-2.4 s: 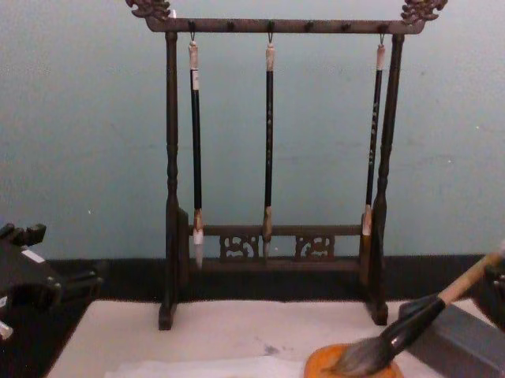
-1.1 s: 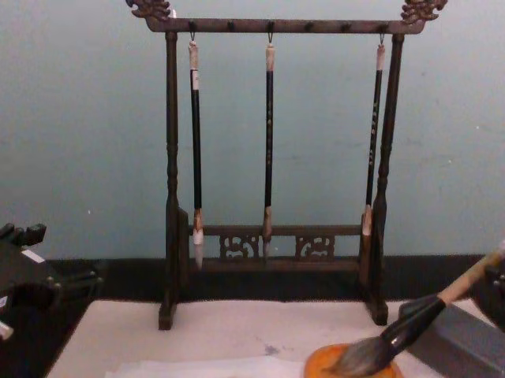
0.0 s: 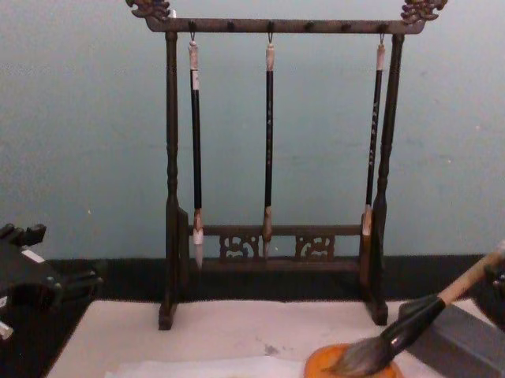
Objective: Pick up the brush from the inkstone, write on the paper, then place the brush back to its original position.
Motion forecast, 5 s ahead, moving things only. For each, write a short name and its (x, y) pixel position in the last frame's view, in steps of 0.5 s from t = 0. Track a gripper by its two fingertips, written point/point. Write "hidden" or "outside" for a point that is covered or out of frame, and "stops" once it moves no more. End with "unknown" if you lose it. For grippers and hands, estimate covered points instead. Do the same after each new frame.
right gripper: (488, 272)/(503, 264) (491, 263)/(503, 271) (495, 254)/(503, 278) (493, 246)/(503, 281) (483, 240)/(503, 280) (473, 235)/(502, 278) (465, 234)/(499, 278) (459, 236)/(496, 279) (456, 238)/(493, 279) (460, 244)/(492, 277) (469, 254)/(488, 270)

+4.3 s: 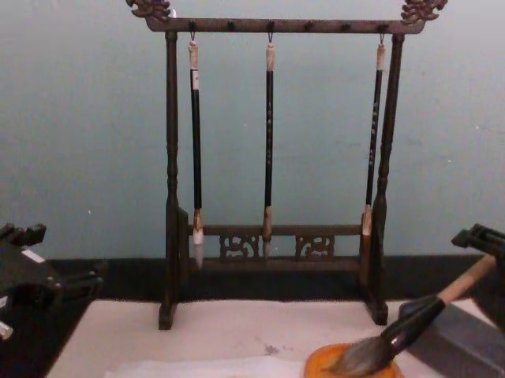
large calligraphy brush with wooden handle: (421, 317) (421, 317) (422, 315) (420, 296) (418, 262) (420, 243) (438, 255) (460, 275) (482, 300) (496, 325) (498, 342)
right gripper: (457, 239)/(494, 280) (465, 250)/(490, 273) (469, 254)/(486, 266) (465, 232)/(483, 245) (459, 190)/(477, 201) (451, 152)/(469, 162) (461, 153)/(476, 161) (474, 164)/(488, 171) (490, 182)/(499, 188) (500, 205)/(503, 209) (500, 220)/(503, 224)

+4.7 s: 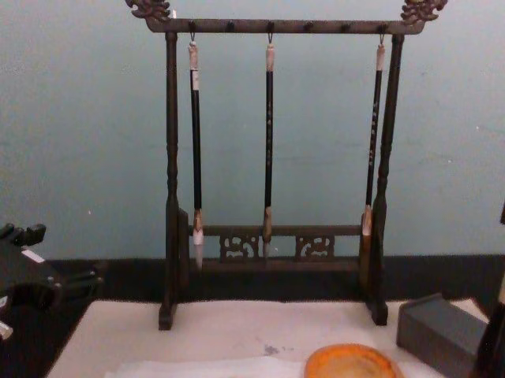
large calligraphy brush with wooden handle: (499, 335) (496, 347) (493, 360) (492, 371) (493, 376) hidden hidden (502, 303) (482, 260) (450, 189) (444, 205)
right gripper: (503, 214)/(503, 218) (499, 223)/(503, 227) (495, 232)/(503, 236) (492, 245)/(503, 249) (491, 257)/(503, 261) outside outside outside outside (494, 75)/(503, 84) (494, 115)/(503, 125)

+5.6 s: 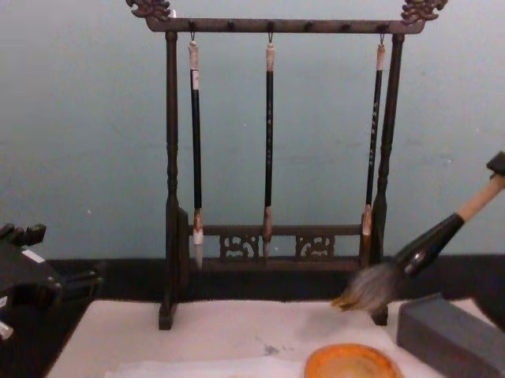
large calligraphy brush with wooden handle: (440, 235) (433, 263) (428, 282) (426, 292) (424, 302) (422, 310) (421, 313) (421, 313) (421, 316) stops
right gripper: (492, 163)/(503, 175) (482, 194)/(498, 206) (474, 216)/(491, 229) (473, 226)/(489, 239) (471, 236)/(488, 249) (469, 244)/(486, 256) (467, 247)/(485, 260) (467, 247)/(484, 260) (461, 238)/(490, 271) (458, 227)/(495, 277) (460, 228)/(497, 278)

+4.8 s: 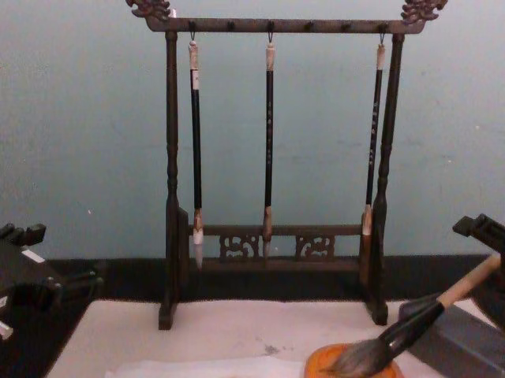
right gripper: (458, 227)/(496, 277) (466, 229)/(500, 280) (467, 224)/(502, 270) (469, 219)/(503, 260) (439, 235)/(486, 252) (415, 265)/(470, 254) (410, 279)/(467, 255) (408, 281)/(466, 254) stops

